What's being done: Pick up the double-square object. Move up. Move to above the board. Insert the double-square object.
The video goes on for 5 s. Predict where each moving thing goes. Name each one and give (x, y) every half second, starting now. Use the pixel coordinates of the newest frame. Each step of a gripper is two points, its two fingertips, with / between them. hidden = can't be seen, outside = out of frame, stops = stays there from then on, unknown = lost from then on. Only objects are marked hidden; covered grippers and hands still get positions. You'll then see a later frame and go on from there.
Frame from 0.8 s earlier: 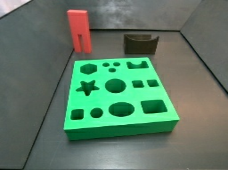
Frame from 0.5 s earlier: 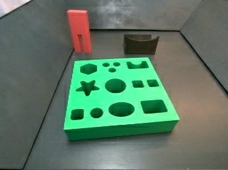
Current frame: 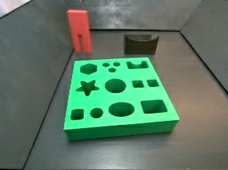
red double-square peg: (80, 31) (79, 31) (78, 31) (78, 32) (77, 33) (77, 34) (77, 33) (76, 32) (76, 30) (76, 23) (77, 11)
gripper: (107, 5)/(84, 3) (94, 8)/(71, 7) (89, 16)/(66, 15) (86, 23)/(64, 22) (84, 26)/(64, 23) (84, 24)/(65, 20) (80, 23)/(72, 21) (80, 23)/(72, 21) (81, 23)/(73, 21) (79, 11)/(71, 9) outside

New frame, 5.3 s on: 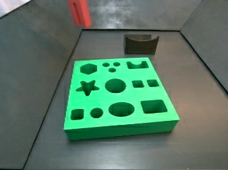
red double-square peg: (78, 4) (82, 0) (92, 0) (105, 0) (118, 2) (134, 7) (149, 13) (159, 27) (153, 45) (149, 54) (146, 60)
gripper: outside outside outside outside outside outside outside (173, 4)/(154, 8) (162, 31)/(144, 36) (154, 44)/(136, 48) (154, 47)/(136, 51)

